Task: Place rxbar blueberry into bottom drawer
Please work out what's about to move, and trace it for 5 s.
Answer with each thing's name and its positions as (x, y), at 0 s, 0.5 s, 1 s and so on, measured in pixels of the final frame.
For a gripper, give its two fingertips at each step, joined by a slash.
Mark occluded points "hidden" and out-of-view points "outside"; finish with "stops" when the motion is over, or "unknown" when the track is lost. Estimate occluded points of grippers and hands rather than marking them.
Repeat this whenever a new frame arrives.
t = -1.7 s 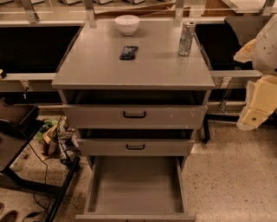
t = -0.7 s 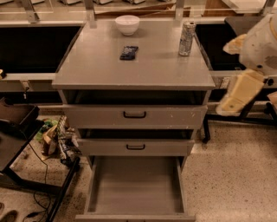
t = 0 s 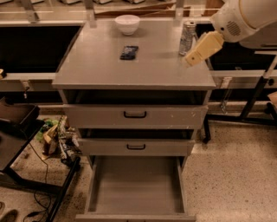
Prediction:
robot gripper with yellow fingers: (185, 64)/(211, 19) (174, 56)/(201, 14) (163, 47)/(190, 9) (153, 39)/(182, 7) (142, 32)/(177, 9) (131, 35)/(170, 18) (125, 39)/(164, 29) (125, 44)/(163, 36) (124, 48)/(162, 40) (123, 50)/(160, 43) (119, 50)/(157, 43)

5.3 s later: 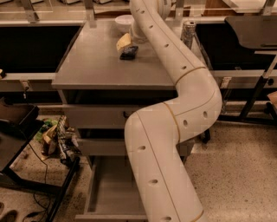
dark blue rxbar blueberry snack bar: (129, 53) (129, 53) (129, 53) (131, 53) (136, 52) (139, 52) (139, 52) (139, 52) (139, 52) (142, 45) (146, 39)
robot gripper with yellow fingers: (118, 51)/(154, 44) (114, 50)/(148, 46) (115, 51)/(148, 47) (120, 53)/(150, 49) (127, 52)/(147, 50) (132, 51)/(146, 50) (132, 52)/(146, 51) (132, 52)/(146, 51) (132, 52)/(146, 51) (134, 44)/(150, 42) (135, 39)/(155, 36)

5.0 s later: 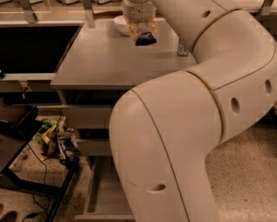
dark blue rxbar blueberry snack bar: (146, 39) (153, 43) (173, 57) (189, 75) (193, 94) (198, 114) (195, 125) (190, 130) (179, 146) (171, 159) (167, 166)
robot gripper with yellow fingers: (135, 39)/(155, 36) (142, 42)/(162, 41) (162, 55)/(182, 55) (179, 71)/(196, 72) (183, 89)/(197, 89) (188, 108)/(198, 105) (185, 118)/(194, 115) (181, 123)/(190, 120) (171, 140)/(178, 137) (164, 154)/(172, 152) (161, 162)/(168, 159)

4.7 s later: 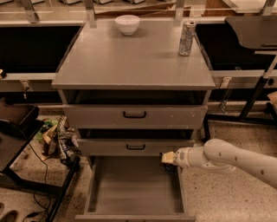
dark blue rxbar blueberry snack bar: (168, 163) (167, 167) (162, 171) (155, 174) (148, 177) (147, 180) (146, 185) (147, 185) (144, 185) (141, 187) (139, 187)
robot gripper with yellow fingers: (162, 159)/(169, 157) (161, 163)/(168, 160) (156, 167)/(163, 164) (149, 171)/(156, 168) (143, 174)/(149, 172) (142, 178)/(148, 176) (141, 183)/(148, 180) (141, 183)/(148, 180) (138, 183)/(152, 178) (134, 183)/(157, 175) (132, 183)/(160, 174)

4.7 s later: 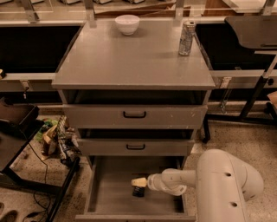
robot gripper with yellow fingers: (132, 183)/(159, 174) (132, 182)/(161, 174) (133, 182)/(163, 173) (133, 181)/(164, 174) (134, 182)/(167, 176) (136, 182)/(170, 178) (141, 176)/(176, 175) (152, 172)/(188, 169) (164, 170)/(200, 166) (179, 161)/(214, 160) (185, 159)/(219, 158)

